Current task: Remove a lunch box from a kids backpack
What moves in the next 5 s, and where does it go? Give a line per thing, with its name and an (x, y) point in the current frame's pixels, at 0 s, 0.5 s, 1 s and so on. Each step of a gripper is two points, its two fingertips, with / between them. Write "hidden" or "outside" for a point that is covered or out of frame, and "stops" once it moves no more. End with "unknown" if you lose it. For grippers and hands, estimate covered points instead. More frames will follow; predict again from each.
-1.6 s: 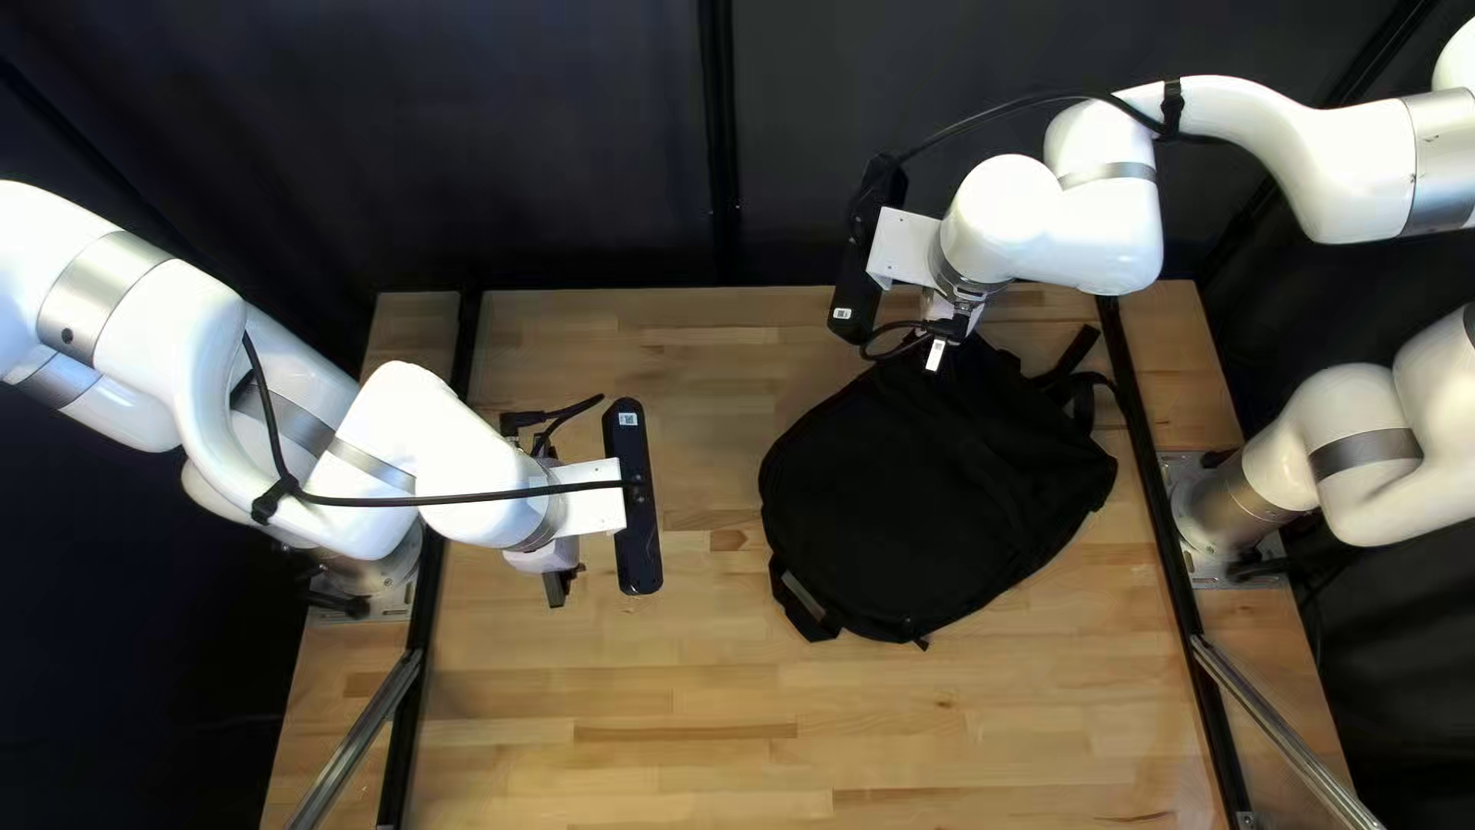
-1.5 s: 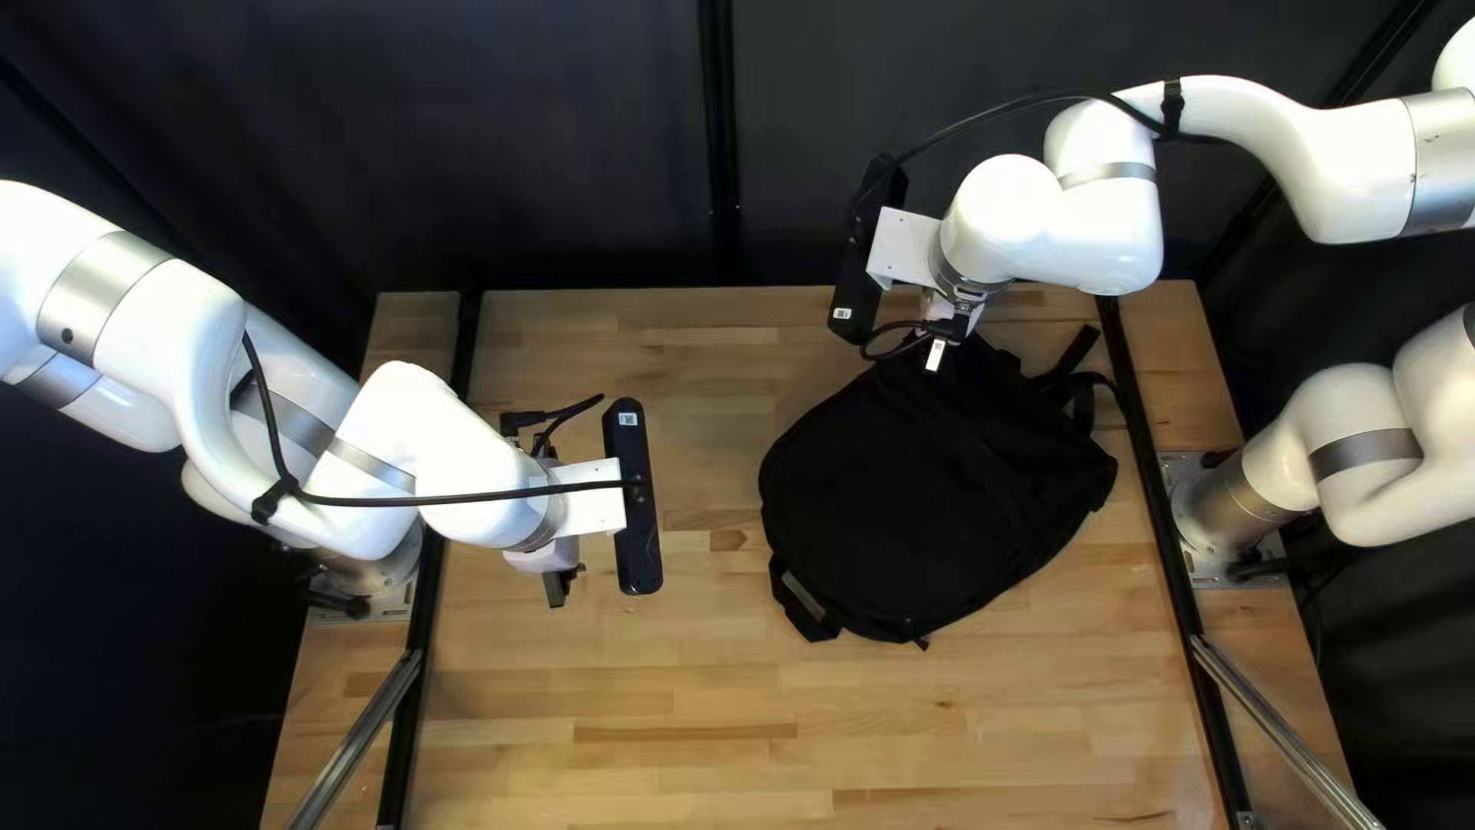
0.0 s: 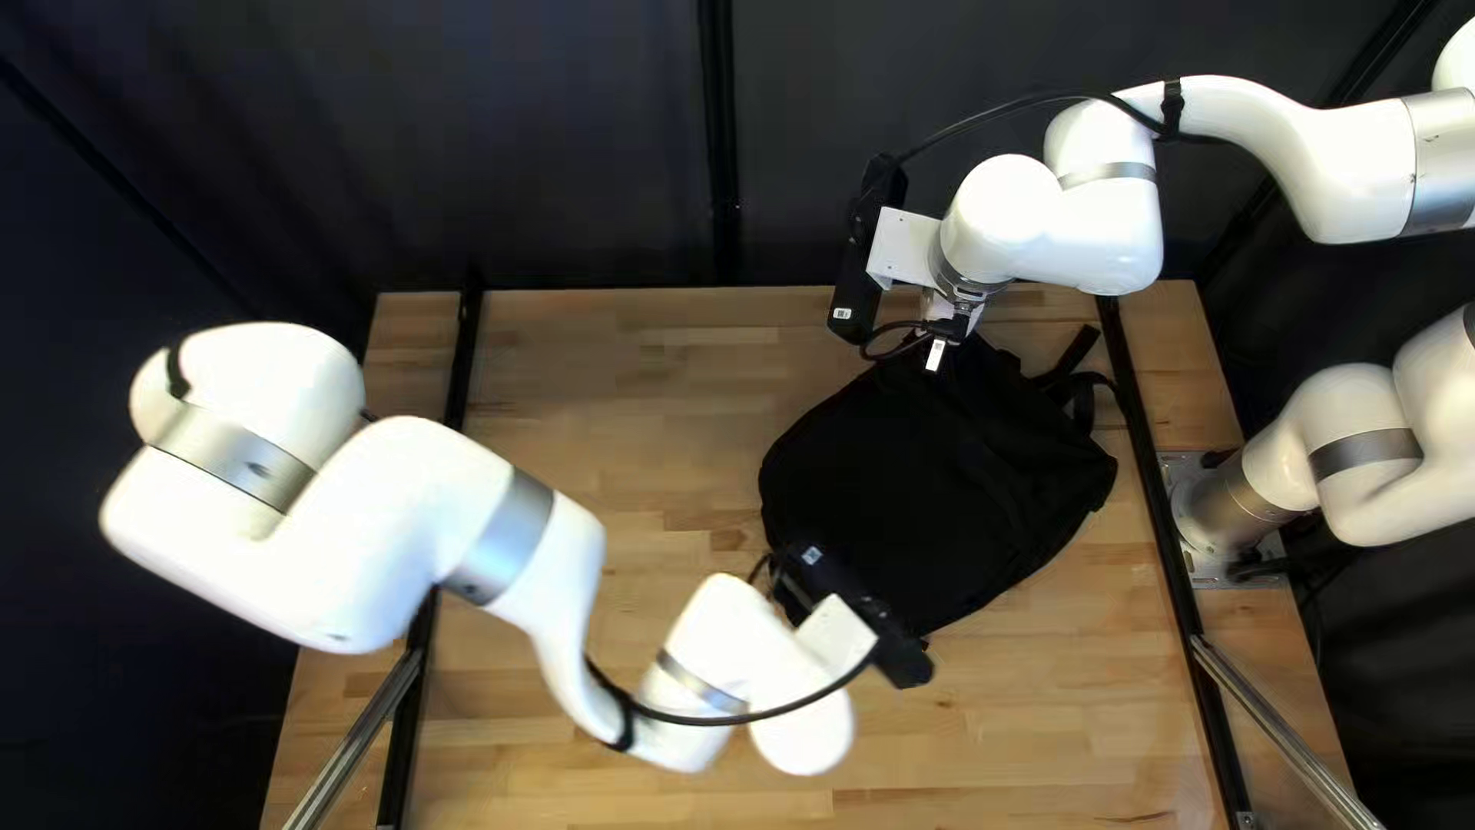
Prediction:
robot's left gripper: (746, 626)/(803, 686) (814, 624)/(874, 678) (817, 643)/(881, 691) (867, 648)/(937, 690) (868, 624)/(940, 654) (886, 617)/(932, 636) (893, 625)/(893, 625) (837, 619)/(901, 648) (864, 631)/(936, 665) (907, 636)/(907, 636) (892, 635)/(892, 635)

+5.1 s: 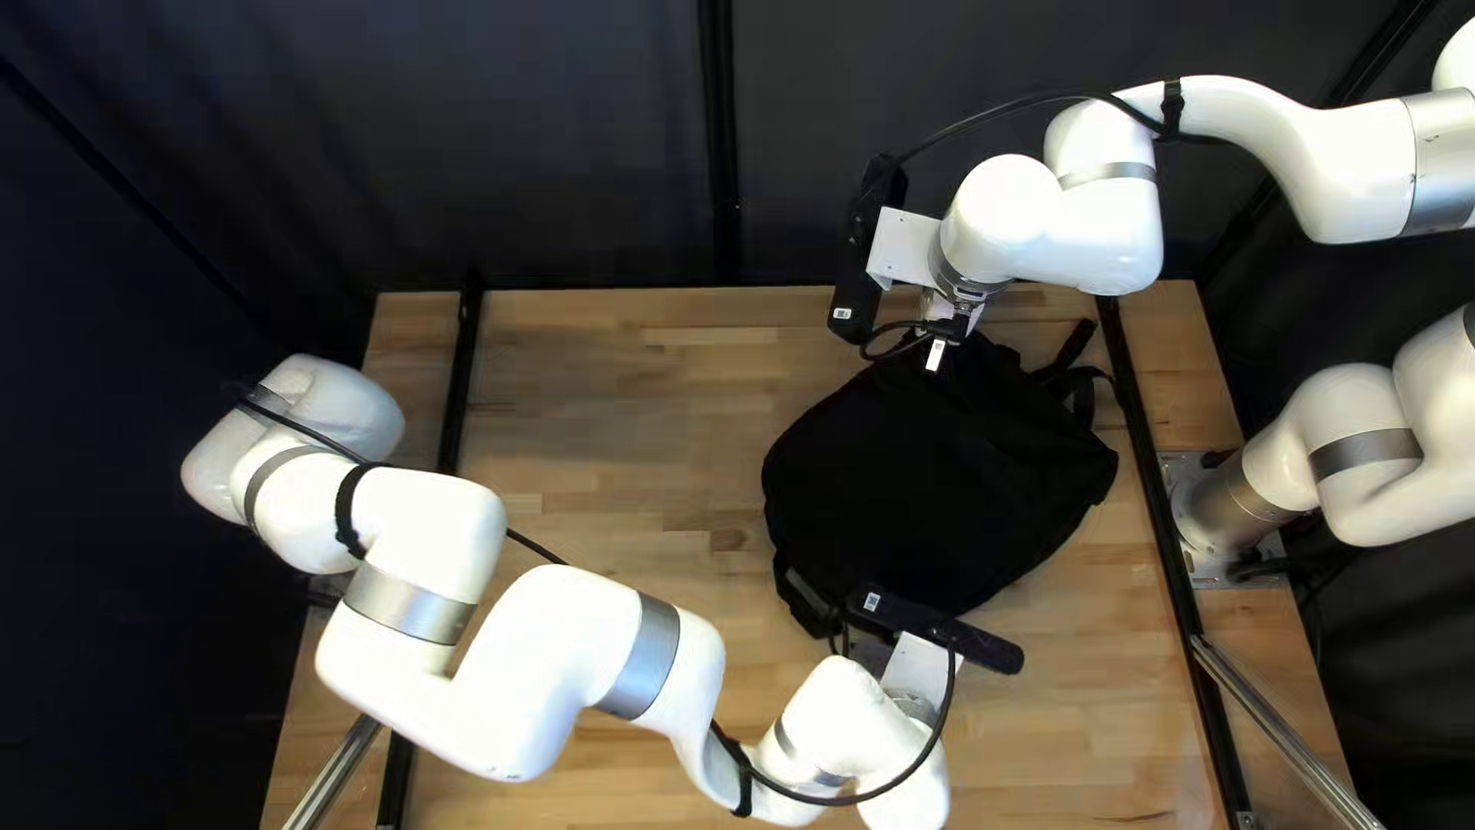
robot's left gripper: (889, 637)/(889, 637) (865, 645)/(865, 645) (855, 644)/(855, 644) (845, 643)/(845, 643) (815, 635)/(815, 635) (809, 635)/(809, 635) stops
robot's right gripper: (924, 348)/(941, 272) (924, 348)/(941, 272) (936, 357)/(954, 279) (982, 471)/(992, 389) (997, 504)/(992, 420) (998, 564)/(981, 482) (992, 614)/(963, 540) (997, 622)/(966, 556) (980, 613)/(950, 555) (961, 566)/(961, 566) (964, 552)/(964, 552)

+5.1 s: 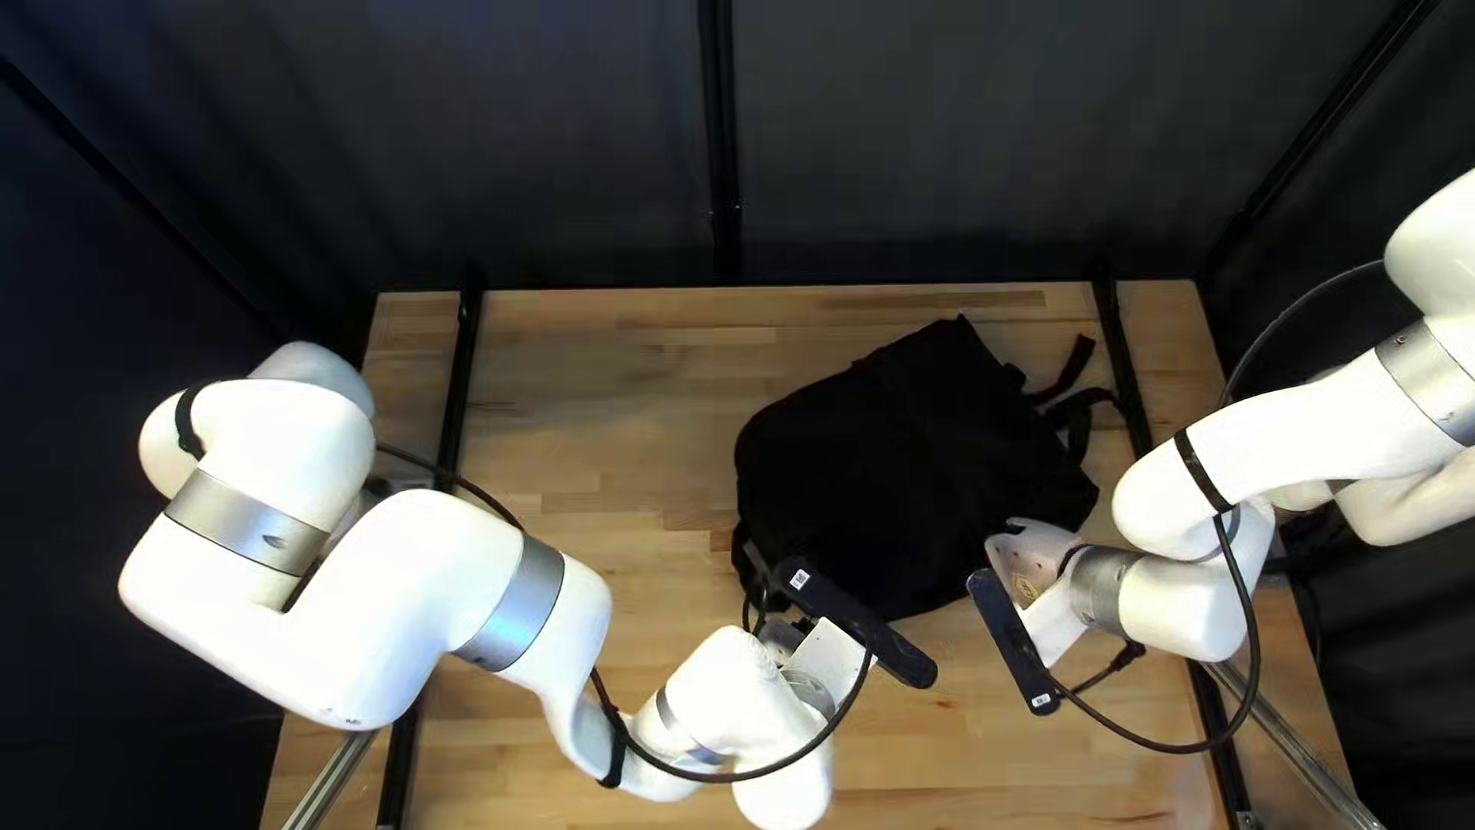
robot's left gripper: (800, 627)/(800, 627) (796, 627)/(796, 627) (795, 628)/(795, 628) (794, 629)/(794, 629) (781, 617)/(781, 617) (747, 586)/(747, 586) (715, 566)/(715, 566) (703, 533)/(703, 533) (694, 484)/(694, 484) (683, 443)/(683, 443) (705, 397)/(705, 397)
robot's right gripper: (963, 551)/(963, 551) (972, 595)/(937, 536) (957, 580)/(921, 523) (926, 549)/(926, 549) (910, 546)/(910, 546) (896, 548)/(896, 548) (892, 550)/(892, 550) (896, 551)/(896, 551) stops

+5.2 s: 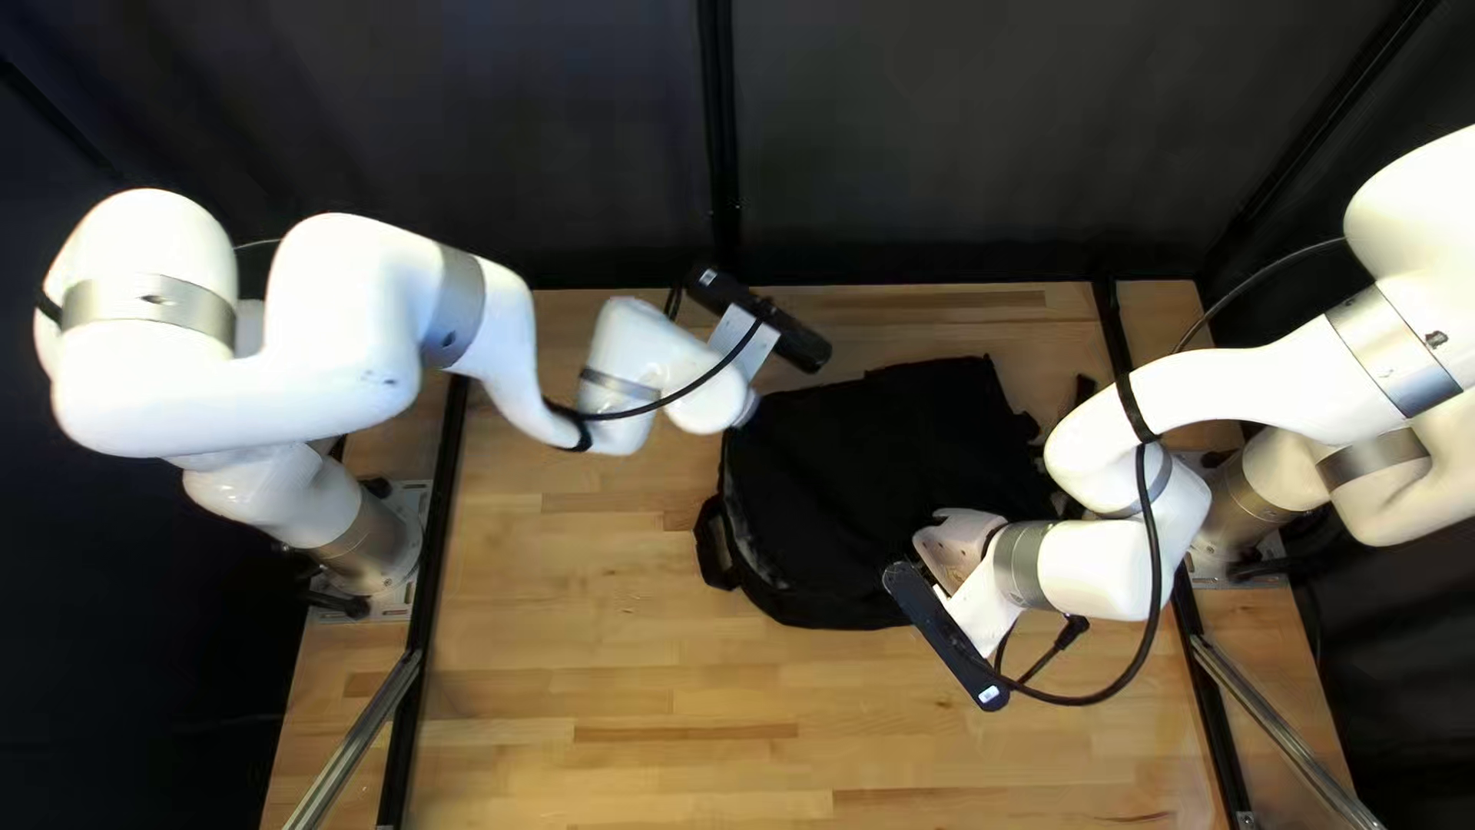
robot's left gripper: (714, 385)/(714, 385) (735, 366)/(735, 366) (744, 362)/(744, 362) (689, 360)/(742, 409) (605, 410)/(659, 463) (583, 449)/(637, 503) (558, 493)/(612, 548) (487, 505)/(547, 557) (452, 480)/(516, 532) stops
robot's right gripper: (903, 554)/(903, 554) (904, 554)/(904, 554) (905, 554)/(905, 554) (907, 554)/(907, 554) (923, 555)/(923, 555) (934, 556)/(934, 556) (949, 562)/(904, 491) (921, 572)/(902, 484) (919, 555)/(916, 464) (859, 578)/(867, 494) (777, 592)/(809, 516)

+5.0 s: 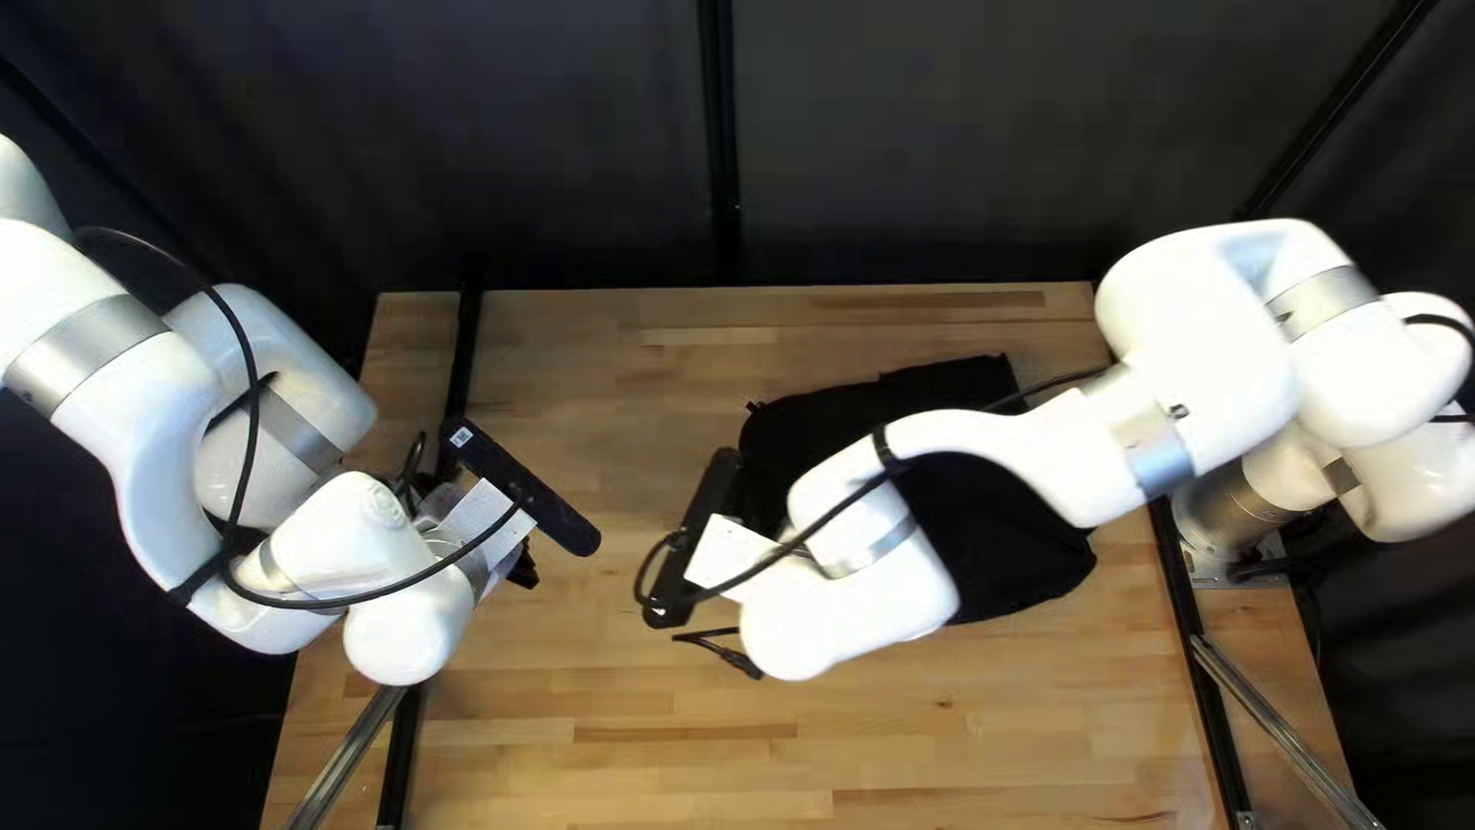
robot's left gripper: (452, 480)/(516, 532) (452, 480)/(516, 532) (452, 480)/(516, 532) (452, 480)/(516, 532) (452, 480)/(516, 532) (452, 480)/(516, 532) (512, 463)/(582, 508) (573, 477)/(649, 490) (596, 483)/(670, 476) (625, 495)/(697, 483) (629, 492)/(703, 477)
robot's right gripper: (771, 589)/(803, 514) (760, 592)/(793, 521) (780, 553)/(800, 512) (797, 526)/(797, 526) (836, 493)/(836, 493) (884, 417)/(884, 417) (874, 407)/(874, 407) stops

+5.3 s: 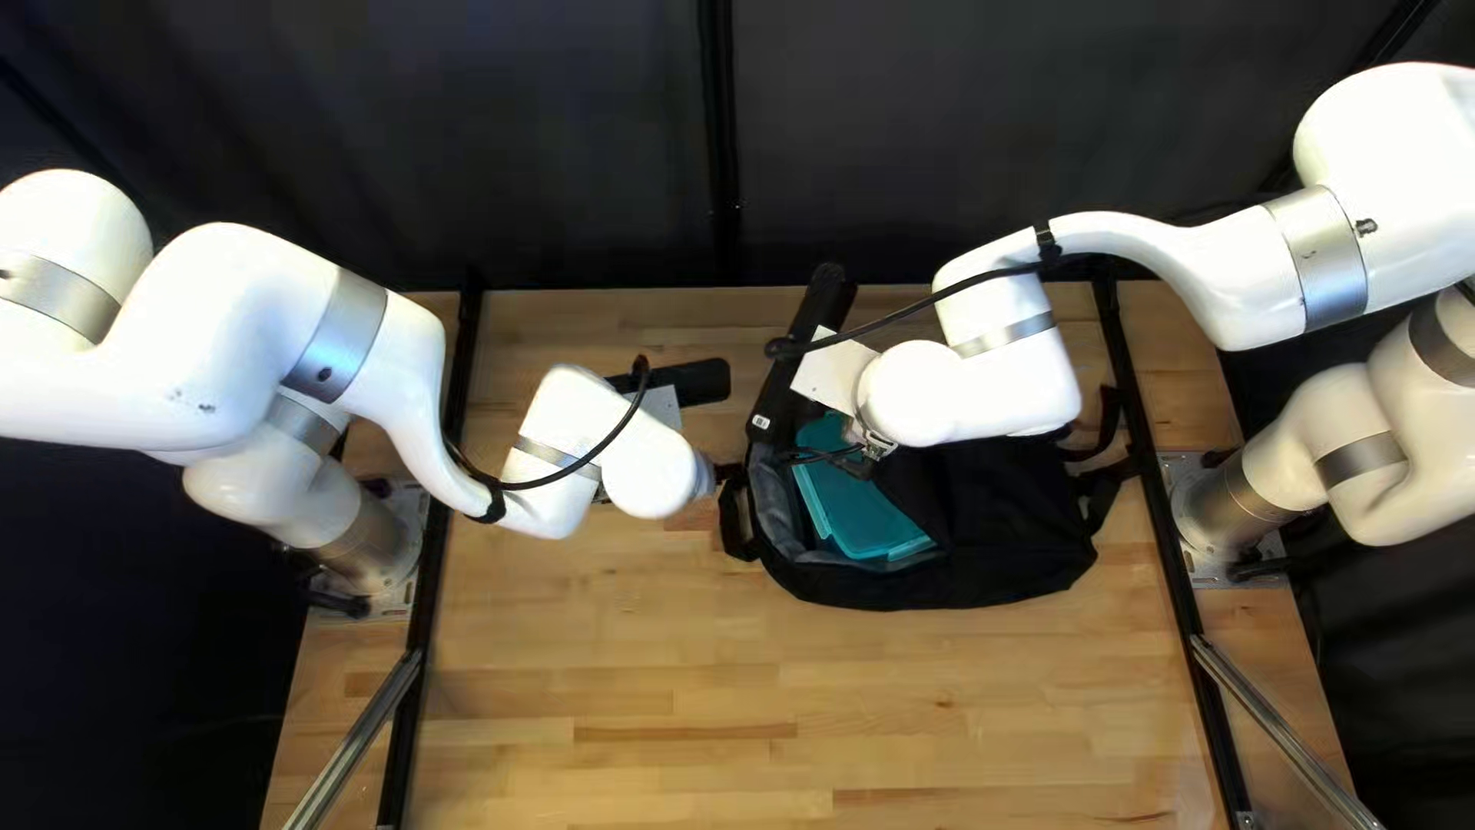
robot's left gripper: (629, 492)/(703, 477) (639, 487)/(707, 467) (675, 492)/(740, 467) (748, 494)/(748, 494) (742, 494)/(742, 494) (731, 498)/(731, 498) (728, 500)/(728, 500) (699, 504)/(761, 490) (704, 484)/(772, 511) (670, 482)/(717, 543) (727, 487)/(746, 566)
robot's right gripper: (869, 400)/(869, 400) (874, 396)/(874, 396) (877, 395)/(877, 395) (880, 395)/(880, 395) (892, 385)/(892, 385) (926, 368)/(926, 368) (964, 363)/(964, 363) (994, 359)/(994, 359) (982, 367)/(982, 367) (980, 370)/(980, 370) (974, 378)/(974, 378)

